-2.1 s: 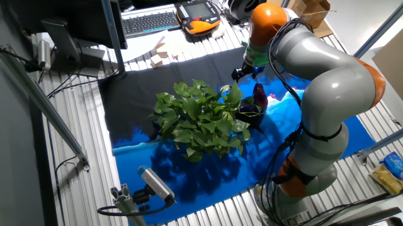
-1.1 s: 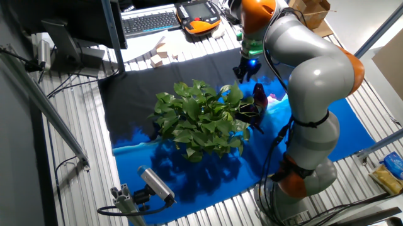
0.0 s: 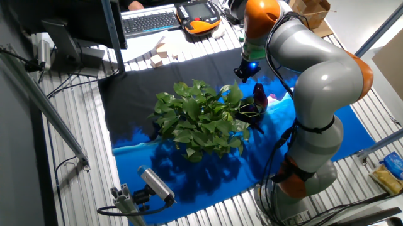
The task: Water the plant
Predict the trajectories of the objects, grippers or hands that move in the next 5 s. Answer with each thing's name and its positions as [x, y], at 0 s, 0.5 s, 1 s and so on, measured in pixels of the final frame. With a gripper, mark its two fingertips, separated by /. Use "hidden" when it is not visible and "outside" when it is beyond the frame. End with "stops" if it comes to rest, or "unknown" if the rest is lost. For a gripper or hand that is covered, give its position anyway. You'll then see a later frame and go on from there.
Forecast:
gripper: [243, 81]/[243, 81] [243, 81]/[243, 81] [243, 81]/[243, 81] [243, 81]/[243, 81] [243, 81]/[243, 81] [243, 81]/[243, 81] [246, 81]/[246, 81] [250, 80]/[253, 79] [252, 81]/[257, 80] [253, 83]/[261, 83] [254, 85]/[263, 85]

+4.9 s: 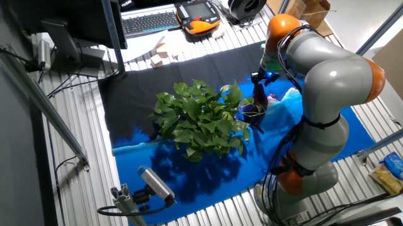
dark red watering can: [254, 109] [254, 109] [254, 109] [255, 108] [256, 108] [257, 107] [257, 104] [257, 100] [256, 102] stops

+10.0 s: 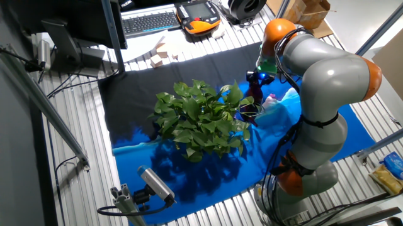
dark red watering can: [252, 104] [252, 104] [252, 104] [253, 104] [254, 103] [255, 101] [256, 98] [257, 96] stops
gripper: [249, 84]/[258, 86] [249, 84]/[258, 86] [249, 85]/[257, 86] [250, 85]/[258, 86] [251, 84]/[259, 85] [253, 83]/[261, 83] [256, 79]/[264, 81] [259, 77]/[267, 80] [261, 77]/[269, 79] [261, 76]/[269, 79] [257, 73]/[265, 76]

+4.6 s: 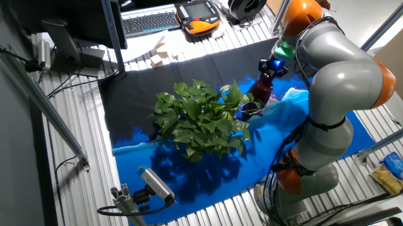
dark red watering can: [259, 94] [256, 93] [253, 92] [253, 92] [253, 92] [253, 90] [253, 90] [254, 88] [259, 82] [260, 78] [259, 78]
gripper: [261, 76]/[269, 79] [257, 73]/[265, 76] [255, 72]/[263, 74] [255, 72]/[263, 74] [255, 72]/[263, 74] [255, 72]/[263, 75] [255, 72]/[263, 75] [256, 71]/[264, 74] [261, 64]/[270, 67] [263, 61]/[271, 65] [262, 59]/[271, 63]

